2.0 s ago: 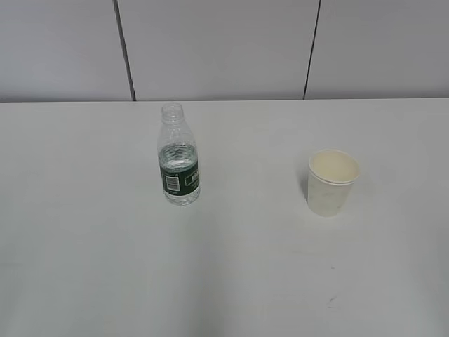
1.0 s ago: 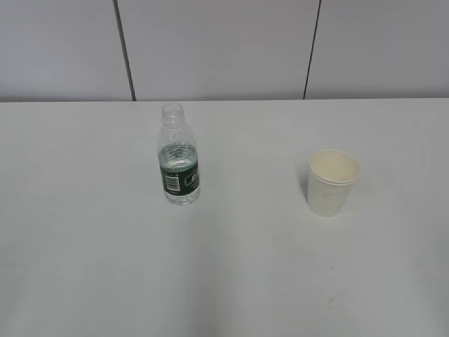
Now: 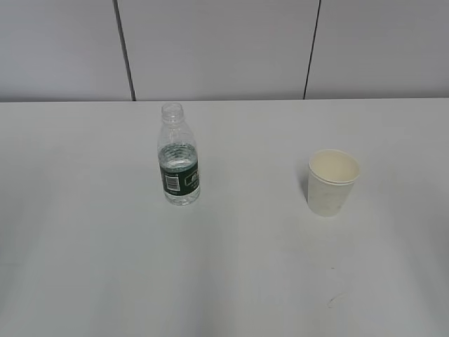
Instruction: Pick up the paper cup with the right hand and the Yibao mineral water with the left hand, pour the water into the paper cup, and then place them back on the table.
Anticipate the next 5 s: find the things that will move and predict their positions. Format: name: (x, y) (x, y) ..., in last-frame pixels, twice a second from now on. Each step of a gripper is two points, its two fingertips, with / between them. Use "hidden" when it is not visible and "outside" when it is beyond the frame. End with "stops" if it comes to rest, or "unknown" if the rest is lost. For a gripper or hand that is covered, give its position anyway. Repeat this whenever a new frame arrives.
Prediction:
robot's left gripper: outside outside outside outside outside outside/(3, 98) outside/(5, 106) outside/(9, 111) stops
robot's right gripper: outside outside (427, 94)/outside (417, 149)/outside (399, 175)/(444, 165) (381, 181)/(423, 174) (376, 218)/(416, 212) (360, 222)/(397, 212) (351, 228)/(387, 215) (352, 213)/(389, 206) (337, 217)/(372, 210)

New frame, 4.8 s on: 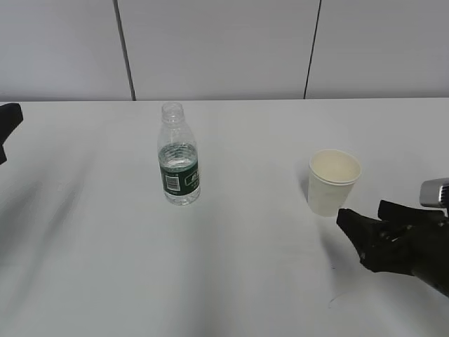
white paper cup: (332, 183) (332, 183) (332, 183) (332, 183) (330, 181) (327, 179) (324, 176) (322, 176) stops
robot's left gripper: outside/(10, 111) outside/(9, 108) outside/(9, 103) outside/(9, 100) outside/(9, 100) outside/(9, 100) outside/(9, 100) outside/(9, 100) outside/(9, 100) outside/(9, 100) outside/(14, 106)
robot's right gripper: (343, 216)/(379, 210) (331, 207)/(366, 200) (323, 204)/(356, 197) (322, 198)/(356, 193) (317, 195)/(349, 190) (311, 190)/(343, 185) (307, 191)/(339, 185) (307, 190)/(338, 184) (304, 187)/(338, 181) (298, 182)/(331, 175) (299, 179)/(328, 173)

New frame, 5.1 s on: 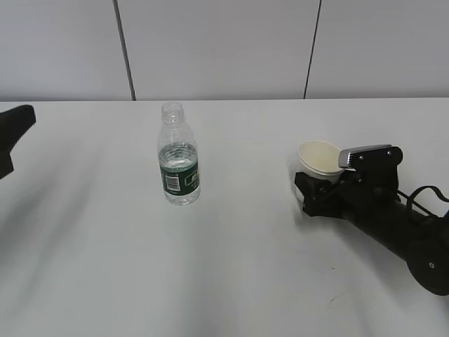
clear water bottle with green label: (178, 158) (178, 158) (178, 158) (178, 158) (178, 158) (178, 158) (178, 158) (175, 156) (176, 156) (178, 157) (174, 146)
white paper cup: (319, 173) (319, 173) (316, 175) (316, 175) (315, 175) (312, 176) (311, 176) (309, 177) (298, 184) (282, 192) (271, 190)
robot's left gripper: outside/(21, 111) (6, 119)/(38, 130) (29, 130)/(57, 144) (60, 144)/(85, 156) (91, 168)/(115, 181) (152, 157)/(173, 172) (173, 156)/(195, 170) (180, 151)/(198, 163) (182, 151)/(196, 160) (188, 155)/(201, 166) (182, 140)/(196, 153)
robot's right gripper: (300, 179)/(327, 174) (300, 179)/(325, 174) (298, 180)/(322, 175) (298, 180)/(322, 175) (297, 180)/(321, 174) (294, 183)/(317, 176) (293, 183)/(317, 176) (293, 183)/(316, 176) (282, 191)/(303, 181) (267, 202)/(287, 188) (255, 201)/(272, 185)

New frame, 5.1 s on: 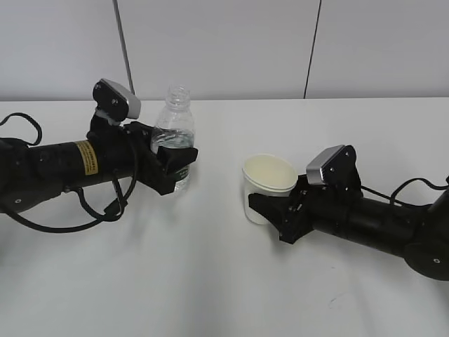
clear water bottle with green label: (173, 143) (167, 137) (155, 134) (143, 131) (128, 125) (115, 124) (106, 127) (106, 127) (109, 131) (114, 130) (118, 129)
white paper cup: (268, 189) (255, 180) (237, 177) (219, 174) (207, 169) (201, 168) (199, 170) (199, 171) (199, 174) stops
robot's left gripper: (180, 140)/(194, 153) (174, 136)/(188, 149) (162, 126)/(177, 139) (150, 127)/(166, 141) (130, 118)/(146, 133) (113, 124)/(128, 142) (108, 119)/(121, 139) (108, 116)/(120, 137) (113, 120)/(123, 143) (121, 114)/(129, 137) (122, 116)/(128, 141)
robot's right gripper: (254, 199)/(271, 184) (241, 189)/(258, 175) (230, 189)/(246, 174) (210, 186)/(225, 171) (200, 175)/(215, 160) (189, 176)/(204, 159) (190, 180)/(204, 163) (190, 181)/(204, 163) (190, 185)/(203, 167) stops

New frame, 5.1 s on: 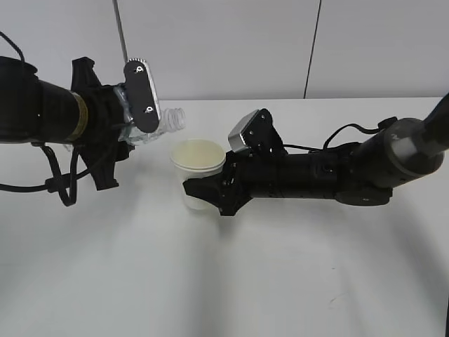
clear water bottle with green label: (119, 129) (120, 127) (120, 125) (120, 122) (119, 120) (118, 118) (118, 117) stops
robot's left gripper: (124, 116)/(129, 141) (123, 113)/(126, 138) (120, 110)/(122, 136) (122, 109)/(123, 135) (122, 108)/(123, 134) (121, 105)/(121, 131) (120, 104)/(120, 130) (120, 104)/(120, 130) (120, 103)/(119, 129) stops

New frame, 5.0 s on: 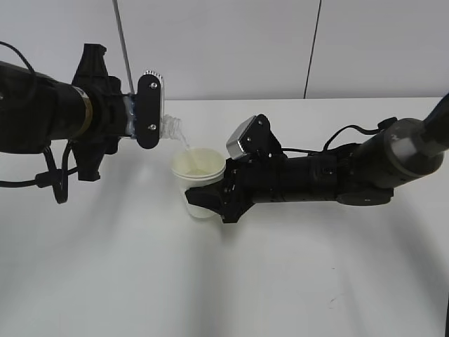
clear water bottle with green label: (116, 114) (116, 114) (116, 114) (116, 116) (119, 126) (115, 124) (109, 118) (109, 113) (109, 109) (113, 119) (114, 123)
white paper cup: (199, 183) (199, 183) (199, 183) (199, 183) (200, 180) (201, 174) (204, 167) (209, 158) (214, 148) (224, 136) (229, 129)
robot's left gripper: (119, 101)/(118, 127) (119, 100)/(118, 126) (118, 100)/(117, 126) (117, 104)/(119, 130) (124, 117)/(137, 140) (118, 118)/(137, 134) (107, 109)/(127, 119) (110, 118)/(128, 126) (115, 108)/(131, 112) (116, 117)/(133, 121) (120, 121)/(136, 124)
robot's right gripper: (191, 194)/(204, 175) (191, 194)/(204, 175) (191, 194)/(204, 175) (191, 194)/(204, 175) (191, 194)/(205, 176) (192, 184)/(207, 168) (194, 173)/(210, 160) (196, 165)/(214, 154) (201, 153)/(219, 146) (209, 139)/(229, 134) (222, 130)/(244, 125)

